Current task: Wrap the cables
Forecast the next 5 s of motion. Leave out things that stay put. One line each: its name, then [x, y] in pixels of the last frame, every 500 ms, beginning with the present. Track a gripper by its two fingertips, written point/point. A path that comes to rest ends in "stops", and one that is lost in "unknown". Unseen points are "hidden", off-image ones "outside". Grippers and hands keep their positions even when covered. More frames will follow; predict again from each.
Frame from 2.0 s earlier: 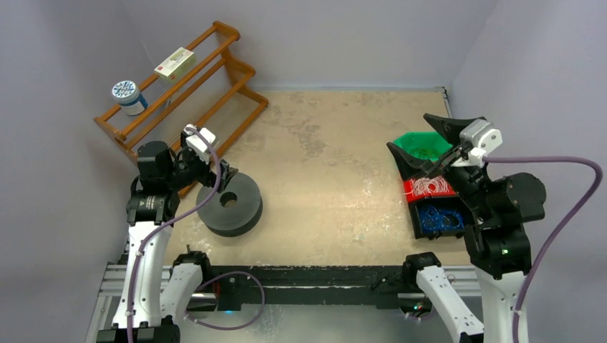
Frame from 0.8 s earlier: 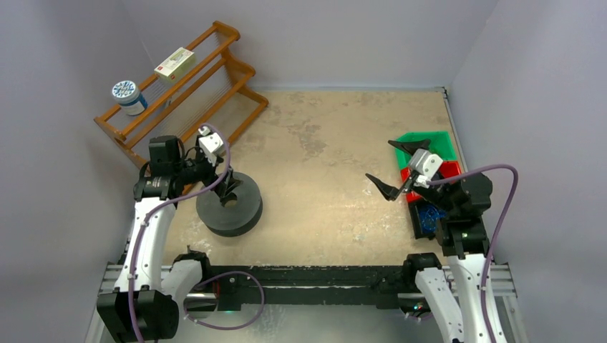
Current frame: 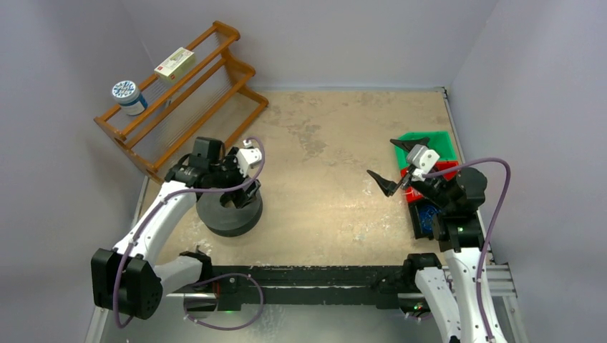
dark grey spool: [230, 204] [230, 204] [230, 204] [231, 203] [260, 185] [296, 162] stops
robot's left gripper: [244, 177]/[257, 199] [239, 188]/[253, 210] [233, 196]/[247, 217] [237, 201]/[250, 220] [256, 182]/[269, 197] [305, 161]/[317, 178] [265, 136]/[281, 157] [255, 176]/[267, 197] stops
robot's right gripper: [368, 167]/[390, 139] [370, 167]/[392, 139] [370, 167]/[392, 140] [370, 167]/[392, 139] [382, 139]/[407, 118] [397, 143]/[424, 130] [410, 167]/[435, 153] [402, 179]/[421, 164] [404, 191]/[420, 170] [402, 192]/[416, 168] [398, 200]/[406, 177]

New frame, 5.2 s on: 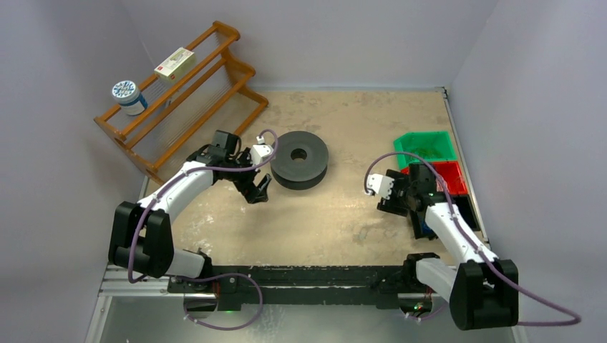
thin white cable: [428, 186] [428, 186] [425, 183] [421, 180] [418, 182] [413, 187] [411, 189] [410, 189] [410, 186] [401, 180] [392, 173]
robot's left gripper: [255, 180]/[268, 199] [255, 180]/[268, 199] [255, 180]/[268, 199] [262, 149]/[273, 173] [308, 141]/[306, 174] [344, 158]/[342, 184] [353, 177]/[353, 183] [348, 174]/[348, 175] [320, 153]/[320, 155] [321, 162]/[325, 179] [317, 156]/[322, 176]
robot's right gripper: [392, 204]/[397, 183] [396, 205]/[401, 187] [399, 191]/[399, 191] [394, 132]/[394, 132] [358, 153]/[358, 153] [349, 177]/[349, 177] [350, 178]/[350, 178] [349, 191]/[350, 166] [357, 180]/[365, 150] [373, 196]/[384, 170] [370, 184]/[376, 177]

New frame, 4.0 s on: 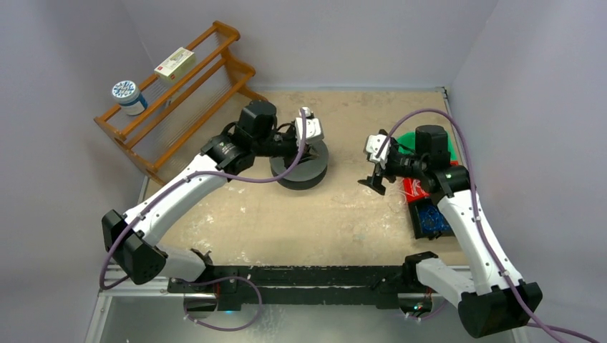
thin white cable: [410, 186] [401, 179] [392, 173] [383, 166] [376, 168] [353, 159] [301, 127] [247, 147] [238, 157] [243, 159] [249, 161]
robot's left gripper: [320, 154]/[320, 156] [321, 163]/[325, 180] [316, 156]/[322, 175] [321, 139]/[326, 165] [330, 144]/[331, 173] [345, 163]/[345, 174] [295, 123]/[296, 123] [176, 107]/[177, 108] [156, 125]/[157, 125] [163, 121]/[164, 121] [170, 124]/[171, 124]
robot's right gripper: [359, 180]/[367, 150] [372, 195]/[384, 169] [371, 183]/[375, 178] [365, 147]/[365, 147] [355, 160]/[355, 160] [354, 166]/[354, 166] [355, 181]/[360, 152] [369, 159]/[389, 137] [375, 186]/[391, 168] [386, 187]/[401, 171] [398, 182]/[398, 181]

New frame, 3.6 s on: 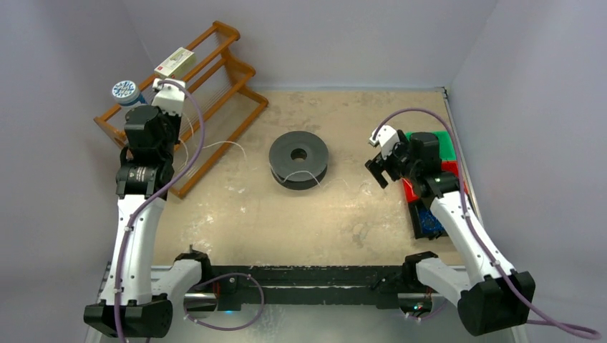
thin white cable: [233, 155] [239, 157] [245, 159] [251, 161] [256, 163] [262, 165] [268, 167] [274, 170] [279, 172] [285, 174] [291, 176]
green bin: [426, 149] [427, 149] [428, 149] [430, 149] [431, 149] [432, 149] [434, 149] [435, 149] stops
robot's left gripper: [163, 117]/[164, 117] [155, 124]/[156, 124] [166, 123]/[167, 123] [173, 124]/[174, 124] [181, 98]/[182, 98] [174, 90]/[175, 90] [174, 89]/[175, 90] [198, 104]/[199, 104] [219, 125]/[219, 125] [222, 126]/[223, 127] [224, 127]/[225, 128]
robot's right gripper: [372, 171]/[391, 151] [377, 188]/[393, 171] [389, 188]/[402, 174] [399, 181]/[399, 181] [404, 127]/[404, 127] [378, 127]/[378, 127] [386, 116]/[386, 116] [379, 136]/[380, 134] [383, 164]/[392, 155] [392, 179]/[395, 177] [407, 182]/[410, 180]

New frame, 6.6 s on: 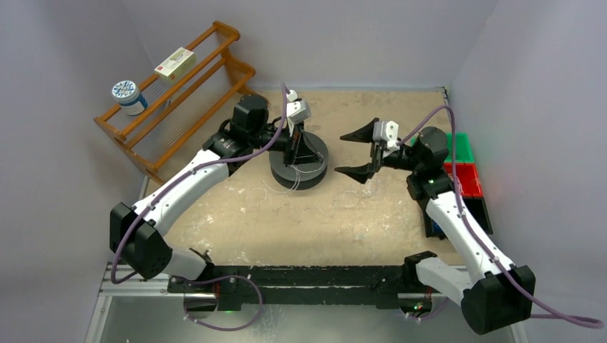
thin white cable: [309, 182] [310, 180] [310, 178] [311, 176] [312, 174] [312, 172] [313, 170] [313, 167] [314, 165] stops
robot's left gripper: [324, 159]/[324, 160] [328, 159]/[328, 159] [329, 158]/[329, 159] [330, 156]/[331, 163] [300, 132]/[306, 154] [316, 159]/[319, 176] [318, 164]/[318, 167] [311, 152]/[312, 152] [295, 99]/[296, 99] [304, 95]/[304, 96] [305, 100]/[305, 101]
robot's right gripper: [334, 167]/[340, 138] [325, 178]/[326, 155] [323, 176]/[323, 163] [323, 162]/[323, 162] [343, 151]/[343, 151] [345, 153]/[345, 153] [345, 154]/[345, 154] [344, 158]/[344, 158] [336, 170]/[336, 170] [330, 179]/[329, 147] [326, 176]/[330, 145]

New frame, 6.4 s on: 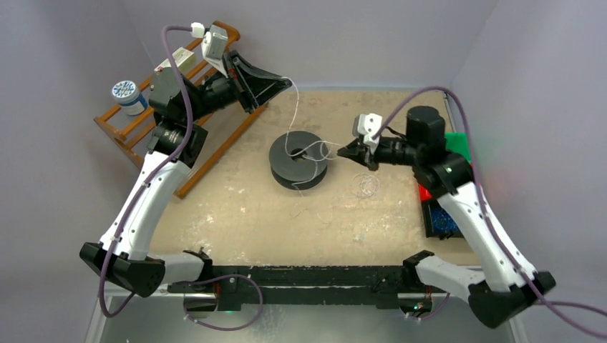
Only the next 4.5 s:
thin white cable: [317, 155] [319, 158] [321, 161] [323, 163] [326, 166] [328, 169] [330, 171] [332, 174] [334, 177] [336, 178]
robot's left gripper: [290, 79]/[290, 79] [298, 96]/[298, 97] [318, 129]/[318, 130] [318, 135]/[319, 135] [322, 142]/[322, 143] [320, 142]/[320, 143] [321, 141]/[321, 141] [322, 139]/[326, 151] [308, 120]/[313, 131] [318, 129]/[319, 132]
robot's right gripper: [338, 151]/[338, 151] [351, 182]/[354, 160] [320, 156]/[323, 131] [315, 165]/[316, 146] [315, 154]/[315, 154] [319, 159]/[319, 147] [319, 157]/[319, 146] [319, 151]/[319, 151] [324, 149]/[324, 149] [324, 149]/[324, 149]

